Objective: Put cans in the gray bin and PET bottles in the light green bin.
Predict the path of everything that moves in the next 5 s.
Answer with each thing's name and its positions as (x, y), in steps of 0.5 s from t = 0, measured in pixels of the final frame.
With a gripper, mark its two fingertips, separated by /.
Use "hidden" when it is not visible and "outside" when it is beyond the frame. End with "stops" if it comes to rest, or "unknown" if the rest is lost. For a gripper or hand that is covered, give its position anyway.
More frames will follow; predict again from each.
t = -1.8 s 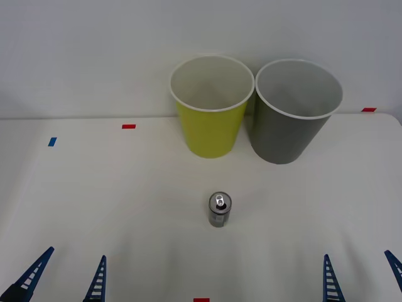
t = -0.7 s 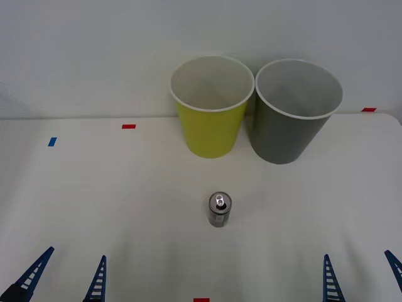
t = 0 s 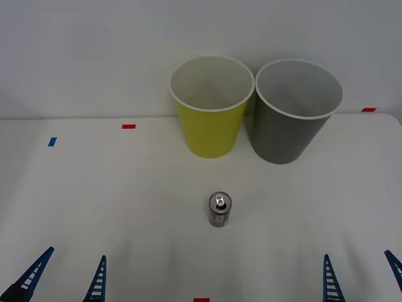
robot's right gripper: (329, 257)/(385, 253) (329, 257)/(385, 253) (329, 257)/(385, 253) (328, 265)/(382, 261) (282, 272)/(329, 256) (244, 261)/(283, 236) (219, 235)/(256, 213) (204, 221)/(240, 201) (200, 217)/(237, 197) (198, 213)/(234, 194) (200, 209)/(232, 192)

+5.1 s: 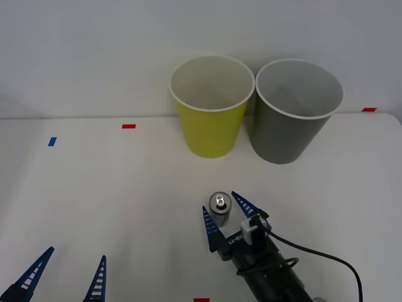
small black and silver can: (220, 209) (225, 209) (227, 199) (245, 181) (264, 157) (281, 118) (305, 67) (326, 27) (327, 30) (317, 36) (313, 35)
robot's right gripper: (206, 206)/(230, 194) (218, 200)/(219, 199) (220, 186)/(221, 185) (239, 168)/(240, 167) (256, 144)/(257, 144) (274, 94)/(276, 93) (302, 39)/(304, 38) (320, 8)/(322, 7) (324, 13)/(326, 13) (310, 22)/(311, 22) (295, 15)/(326, 7)

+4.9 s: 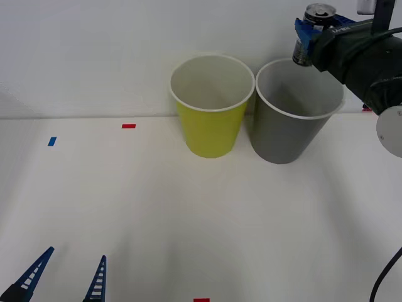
robot's right gripper: (300, 19)/(320, 14) (291, 8)/outside (304, 55)/(351, 43) (307, 121)/(351, 112) (304, 145)/(346, 138) (300, 163)/(343, 154) (308, 209)/(352, 201) (317, 222)/(362, 217) (330, 247)/(377, 240) (342, 254)/(390, 250) (343, 254)/(391, 250)

